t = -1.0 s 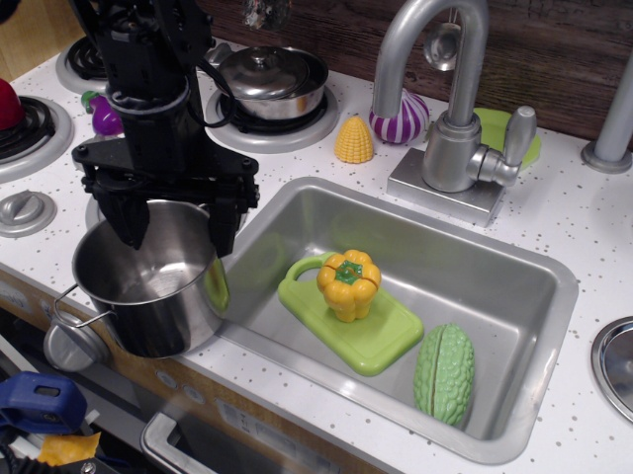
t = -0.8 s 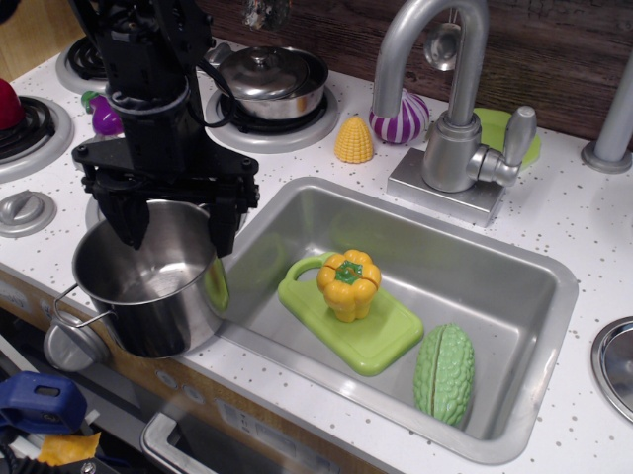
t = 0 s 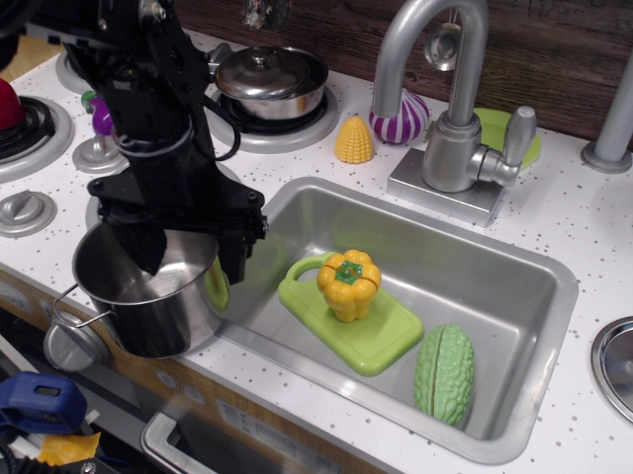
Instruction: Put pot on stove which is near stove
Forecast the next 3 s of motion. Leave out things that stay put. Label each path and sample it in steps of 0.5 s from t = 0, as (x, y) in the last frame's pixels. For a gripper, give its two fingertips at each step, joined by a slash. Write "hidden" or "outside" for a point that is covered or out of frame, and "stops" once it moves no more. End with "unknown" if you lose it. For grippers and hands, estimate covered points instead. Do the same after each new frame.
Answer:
stainless steel pot: (151, 279) (151, 279) (133, 287) (120, 262) (125, 197) (137, 181) (149, 166)
black robot gripper: (152, 274)/(234, 283) (161, 294)/(232, 303) (175, 305)/(210, 313) (178, 280)/(193, 286) (175, 221)/(190, 226) (182, 203)/(195, 208) (188, 185)/(201, 190)

